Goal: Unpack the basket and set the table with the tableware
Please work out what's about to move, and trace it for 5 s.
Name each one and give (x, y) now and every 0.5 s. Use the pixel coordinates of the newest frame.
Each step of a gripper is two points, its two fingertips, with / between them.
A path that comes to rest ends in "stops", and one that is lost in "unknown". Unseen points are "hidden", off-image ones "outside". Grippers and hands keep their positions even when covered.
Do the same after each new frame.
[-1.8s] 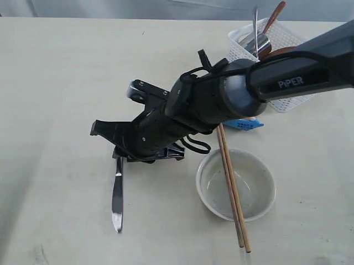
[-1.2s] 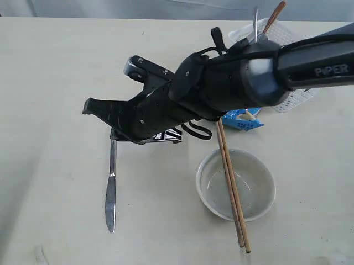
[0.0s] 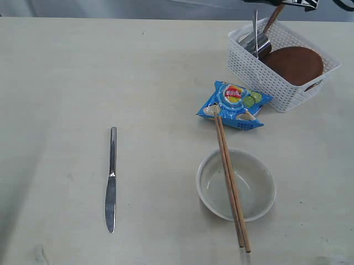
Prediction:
steel fork: (257, 49) (257, 49) (257, 49) (257, 49) (257, 49) (259, 47) (266, 36) (281, 24) (306, 30) (283, 76) (256, 115)
robot's right gripper: outside (255, 1)/(274, 8) (248, 24)/(260, 26) (249, 24)/(260, 26) (252, 25)/(257, 26) (254, 24)/(255, 24) (262, 5)/(263, 6) outside outside (231, 65)/(232, 65) (252, 49)/(254, 49)

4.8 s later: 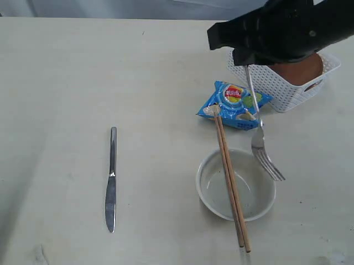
steel fork: (259, 113) (251, 117) (223, 115) (177, 108) (147, 107) (138, 103) (143, 99) (147, 93) (151, 82) (154, 71) (143, 88)
robot's left gripper: outside outside outside outside outside (22, 109)/(22, 109) (95, 120)/(95, 120) (133, 152)/(133, 152) (122, 92)/(126, 87) (120, 89)/(126, 82) (120, 88)/(126, 81)
robot's right gripper: (235, 60)/(237, 60) (257, 41)/(259, 41) (188, 69)/(190, 68) (129, 49)/(131, 50) (105, 67)/(107, 68) (96, 38)/(97, 39) (95, 45)/(96, 46) (118, 44)/(118, 45) (96, 46)/(97, 47) (120, 24)/(121, 25) (124, 45)/(125, 46)

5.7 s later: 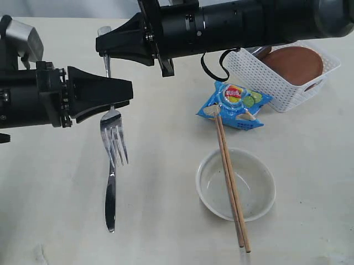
steel fork: (111, 96) (111, 94) (110, 94) (111, 94) (106, 78) (69, 47) (36, 32) (64, 40) (76, 51) (77, 54) (78, 54)
robot's left gripper: (130, 95)/(136, 89) (133, 87)/(134, 86) (134, 86)/(134, 85) (134, 87)/(134, 86) (125, 75)/(126, 75) (98, 49)/(98, 49) (48, 22)/(48, 22) (71, 25)/(71, 25) (84, 41)/(84, 42) (85, 47)/(86, 47) (86, 48)/(86, 48)
robot's right gripper: (95, 47)/(96, 48) (93, 44)/(94, 46) (102, 38)/(105, 44) (104, 19)/(120, 51) outside (140, 12)/(147, 22) (119, 29)/(129, 37) (88, 13)/(121, 26) (87, 4)/(122, 21) (84, 10)/(118, 27) (86, 2)/(120, 20)

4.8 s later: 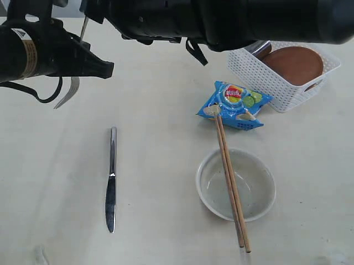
steel fork: (78, 54) (79, 55) (79, 55) (80, 55) (84, 56) (85, 56) (86, 55) (90, 56) (116, 52) (149, 68) (137, 109)
robot's left gripper: (86, 48)/(86, 48) (86, 48)/(86, 48) (88, 49)/(89, 49) (90, 49)/(91, 50) (94, 50)/(95, 50) (95, 50)/(95, 50) (96, 51)/(96, 51) (87, 47)/(106, 55) (75, 28)/(102, 39) (25, 0)/(25, 0) (22, 76)/(23, 76)
robot's right gripper: (83, 5)/(117, 23) outside/(126, 17) (88, 14)/(121, 31) (85, 17)/(118, 33) (90, 13)/(121, 32) (96, 9)/(124, 31) (104, 20)/(107, 23) (104, 21)/(106, 22) (130, 10)/(131, 11) (149, 28)/(150, 29) (105, 87)/(106, 87)

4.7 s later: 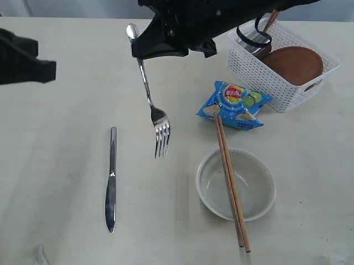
steel fork: (149, 92) (129, 120) (125, 127) (127, 128) (123, 120) (117, 114) (108, 115) (105, 113) stops
robot's left gripper: (31, 40)/(31, 40) (41, 93)/(41, 93) outside (39, 88)/(39, 88) (85, 106)/(86, 106) (83, 101)/(92, 88) (97, 117)/(110, 109) (111, 104)/(120, 97) (122, 99)/(130, 93) (127, 93)/(128, 92) (128, 93)/(128, 93)
robot's right gripper: (132, 52)/(133, 52) (105, 86)/(107, 87) (110, 84)/(111, 85) (109, 85)/(111, 86) (107, 74)/(108, 75) (108, 72)/(110, 72) (99, 73)/(99, 74) (96, 71)/(97, 72) (96, 70)/(97, 71) (94, 69)/(95, 70) (81, 56)/(106, 80)

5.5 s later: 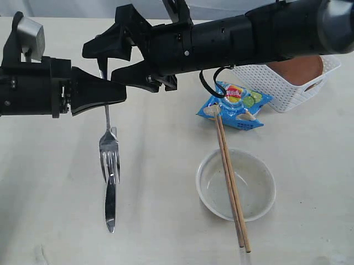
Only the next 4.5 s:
steel fork: (107, 110) (100, 112) (99, 112) (104, 114) (120, 119) (118, 115) (118, 116) (118, 116) (118, 116) (119, 121)
robot's left gripper: (128, 93)/(128, 92) (128, 94)/(129, 93) (128, 96)/(132, 90) (129, 98)/(135, 85) (131, 95)/(134, 88) (131, 95)/(134, 88) (132, 92)/(133, 91) (131, 92)/(132, 91) (130, 93)/(130, 92) (131, 98)/(131, 97)
robot's right gripper: (82, 51)/(109, 78) (92, 63)/(95, 65) (93, 64)/(94, 65) (104, 52)/(105, 53) (110, 72)/(111, 73) (107, 65)/(108, 66) (106, 65)/(108, 68) (97, 52)/(116, 79) (112, 40)/(129, 71) outside/(183, 1)

